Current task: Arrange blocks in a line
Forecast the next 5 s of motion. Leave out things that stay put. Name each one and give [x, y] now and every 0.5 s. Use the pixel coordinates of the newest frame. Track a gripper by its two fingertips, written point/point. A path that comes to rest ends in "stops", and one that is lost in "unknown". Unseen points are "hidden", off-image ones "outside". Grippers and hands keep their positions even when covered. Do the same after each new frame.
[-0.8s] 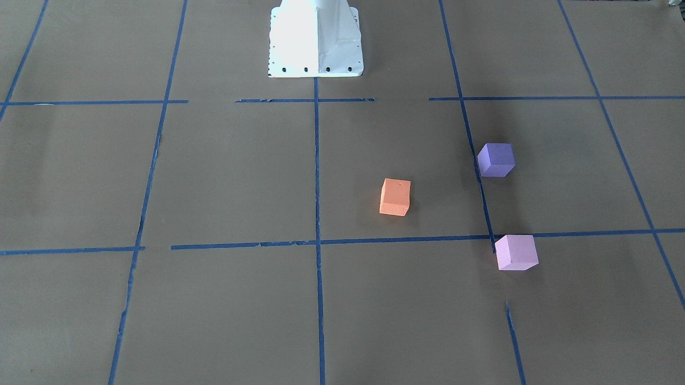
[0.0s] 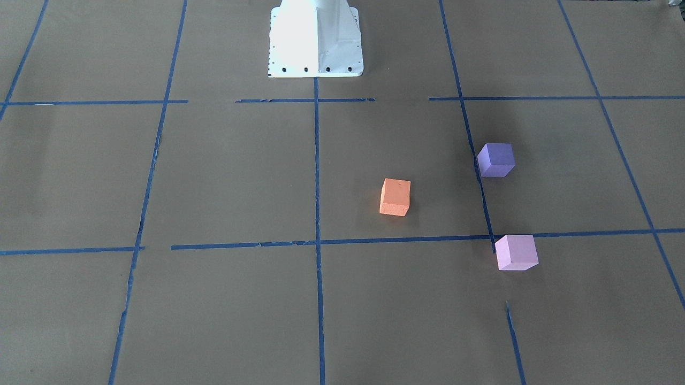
orange block: [395, 197] [395, 197] [395, 197] [395, 197] [395, 197] [395, 197] [434, 195] [477, 192] [499, 191] [502, 194] [503, 196]
robot's left gripper: outside outside/[642, 164] [536, 199]/[495, 180] [444, 211]/[405, 199] [419, 209]/[382, 201] [407, 201]/[373, 196] [412, 201]/[390, 198] [481, 194]/[460, 192] [506, 193]/[485, 192] [509, 195]/[487, 194] [544, 199]/[507, 197]

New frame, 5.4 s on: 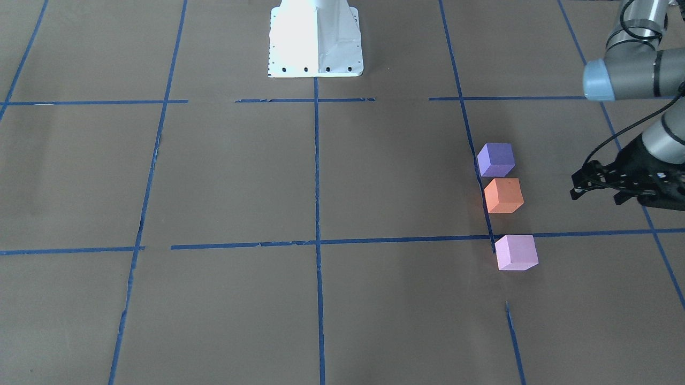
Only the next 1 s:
robot's left gripper: [615, 202]/[575, 197] outside outside

